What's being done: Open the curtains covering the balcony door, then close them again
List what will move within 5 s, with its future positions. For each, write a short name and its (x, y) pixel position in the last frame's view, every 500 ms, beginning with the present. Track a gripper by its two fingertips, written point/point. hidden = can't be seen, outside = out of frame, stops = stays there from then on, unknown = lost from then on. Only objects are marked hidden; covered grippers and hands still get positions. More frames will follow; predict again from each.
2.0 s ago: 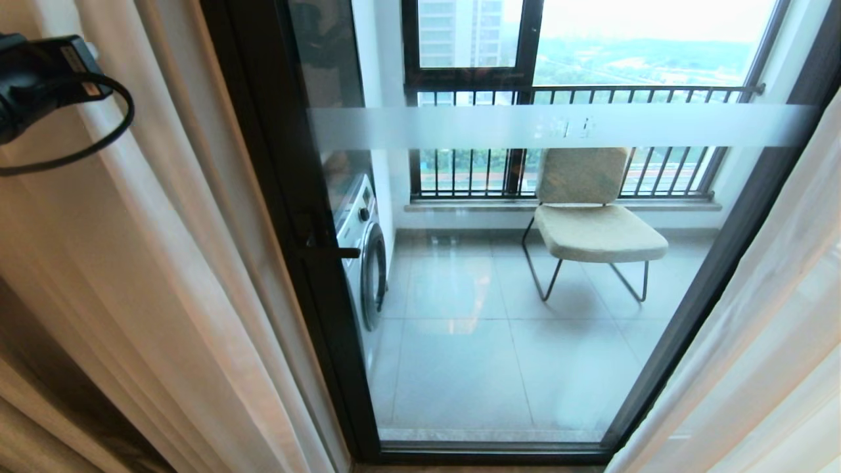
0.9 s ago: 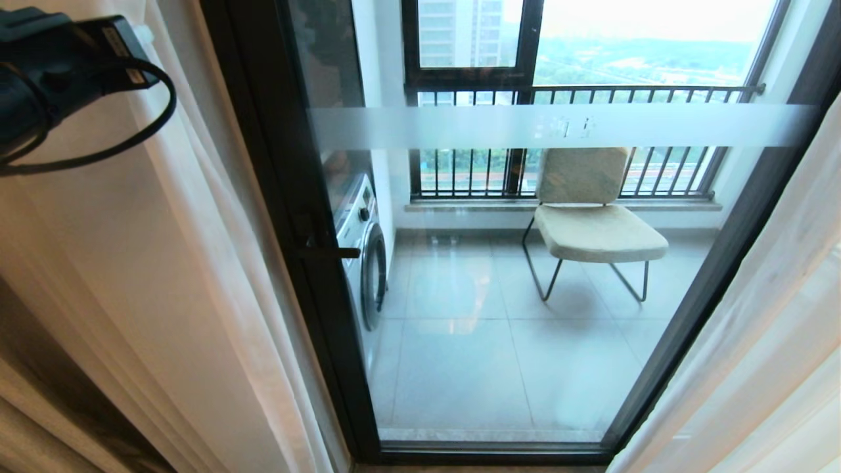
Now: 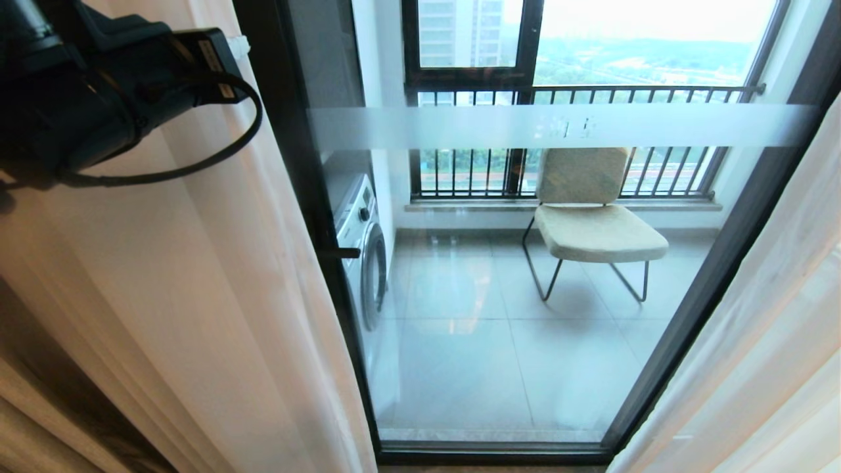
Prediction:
sheer white curtain: (187, 229) (194, 229) (194, 229) (186, 232) (178, 239) stops
robot's left gripper: (256, 58)/(258, 58) (277, 53)/(279, 52) (291, 51)/(293, 51) (299, 52)/(301, 51) (302, 51)/(305, 51) (307, 51)/(310, 51) (319, 50)/(321, 50) (320, 51)/(323, 51) (320, 51)/(323, 51) (323, 52)/(325, 52) (329, 51)/(331, 51)

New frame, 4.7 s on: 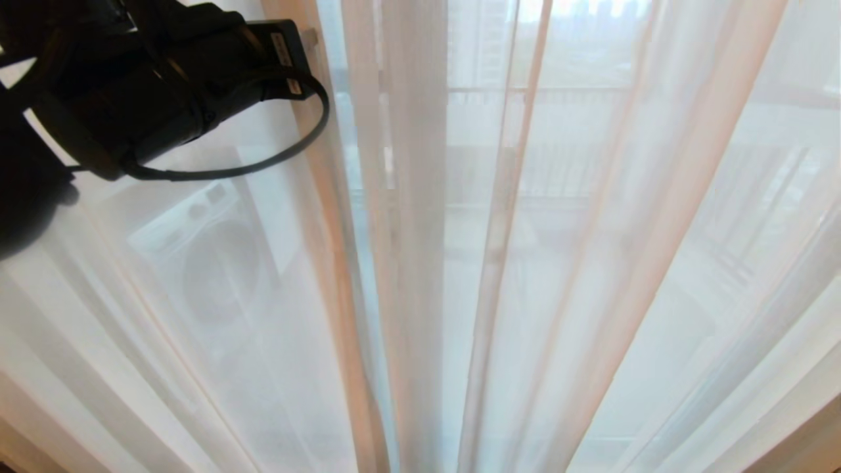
sheer white curtain: (177, 246) (181, 244) (193, 241) (205, 238) (244, 232) (267, 232) (245, 236) (214, 241) (184, 247) (167, 247) (151, 250)
robot's left gripper: (324, 51)/(326, 51) (333, 49)/(335, 49) (344, 41)/(346, 40) (391, 15)/(393, 15) outside (553, 15)/(556, 15) (482, 10)/(484, 10) outside outside outside outside

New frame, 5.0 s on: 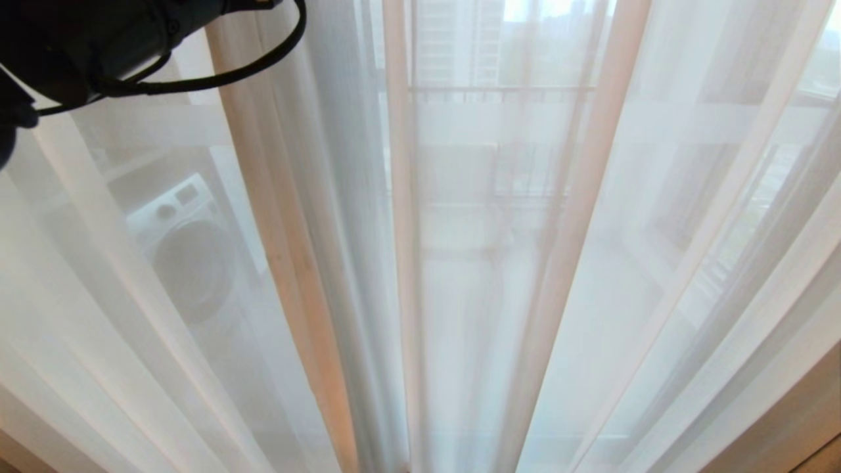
robot's left gripper: outside outside (71, 14)/outside outside/(47, 7) outside outside outside outside outside outside outside

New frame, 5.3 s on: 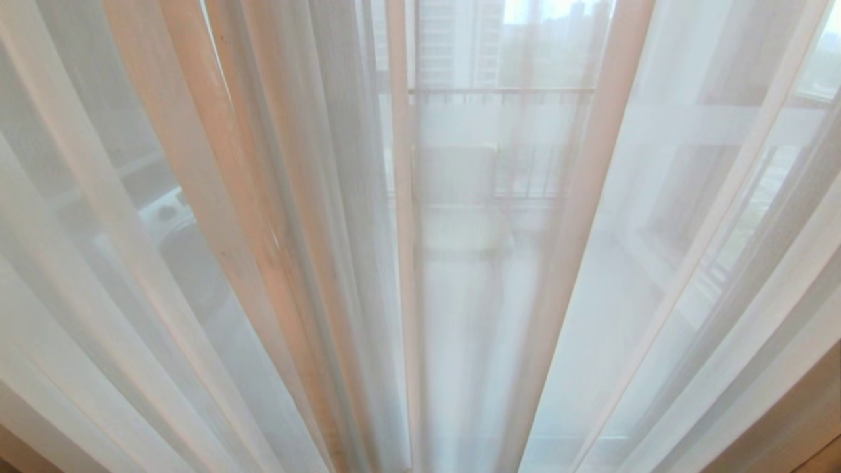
sheer white curtain: (142, 252) (142, 252) (148, 251) (184, 244) (226, 233) (267, 224) (306, 221) (346, 219) (392, 217) (436, 219) (457, 221)

